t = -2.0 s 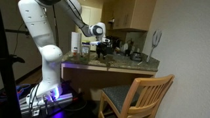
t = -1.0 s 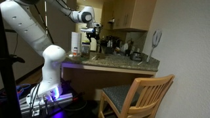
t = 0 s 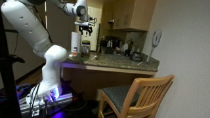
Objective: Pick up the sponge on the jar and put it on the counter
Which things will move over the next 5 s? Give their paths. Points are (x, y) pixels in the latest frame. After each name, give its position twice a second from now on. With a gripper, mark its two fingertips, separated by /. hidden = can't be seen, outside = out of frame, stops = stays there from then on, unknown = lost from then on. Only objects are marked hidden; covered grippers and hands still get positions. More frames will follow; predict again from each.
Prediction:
gripper: (90, 36)/(83, 35) (89, 36)/(82, 35) (81, 32)/(75, 31) (80, 33)/(74, 32) (76, 34)/(70, 33) (82, 29)/(77, 28) (82, 29)/(77, 28) (86, 35)/(81, 33) (88, 39)/(84, 37) (90, 41)/(86, 40) (90, 39)/(86, 38)

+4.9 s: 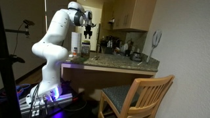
gripper: (90, 39)/(86, 38) (90, 38)/(86, 38) (88, 40)/(83, 38) (87, 42)/(82, 40) (86, 41)/(83, 40) (85, 41)/(84, 40) (86, 40)/(82, 39) (87, 39)/(82, 38) (85, 40)/(81, 39) (93, 42)/(88, 41) (94, 44)/(90, 43)

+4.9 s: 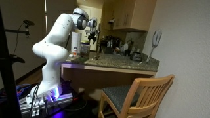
yellow sponge: (85, 42) (85, 42) (85, 42) (84, 42) (84, 41) (84, 41) (86, 39) (93, 40) (99, 46) (103, 52) (107, 56)
gripper: (94, 44)/(90, 43) (94, 43)/(89, 42) (92, 41)/(87, 40) (89, 43)/(84, 41) (87, 43)/(83, 41) (85, 42)/(83, 41) (86, 41)/(86, 41) (95, 39)/(94, 39) (102, 51)/(102, 51) (104, 53)/(104, 52) (108, 58)/(107, 58)

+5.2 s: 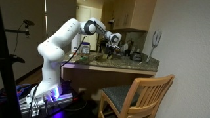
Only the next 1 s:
gripper: (107, 59)/(107, 58) (106, 53)/(105, 53) (104, 43)/(102, 42)

